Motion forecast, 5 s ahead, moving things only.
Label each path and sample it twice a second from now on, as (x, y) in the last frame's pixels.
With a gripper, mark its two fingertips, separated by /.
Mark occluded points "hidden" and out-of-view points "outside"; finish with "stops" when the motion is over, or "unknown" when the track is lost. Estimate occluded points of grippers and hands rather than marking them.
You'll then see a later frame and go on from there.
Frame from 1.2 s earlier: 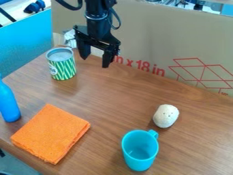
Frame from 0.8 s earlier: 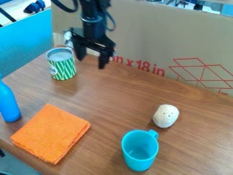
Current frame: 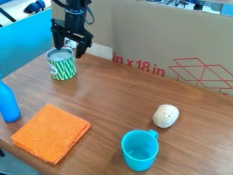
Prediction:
green beans can: (61, 64) (61, 64) (61, 64) (61, 64) (61, 64) (61, 64) (61, 64) (72, 69) (89, 79) (106, 88) (121, 93)
black robot gripper: (59, 49)/(78, 58) (49, 49)/(69, 55) (48, 54)/(68, 59) (46, 49)/(66, 55) (43, 44)/(64, 50) (39, 48)/(60, 55) (36, 53)/(57, 60) (48, 60)/(68, 67) (68, 71)/(88, 77) (87, 82)/(108, 87) (102, 88)/(123, 92)

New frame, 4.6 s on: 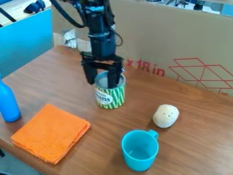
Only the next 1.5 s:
green beans can: (110, 90) (124, 94) (128, 93) (128, 93)
black robot gripper: (91, 84)/(112, 89) (105, 89)/(126, 93) (109, 73)/(129, 75) (84, 54)/(104, 57)

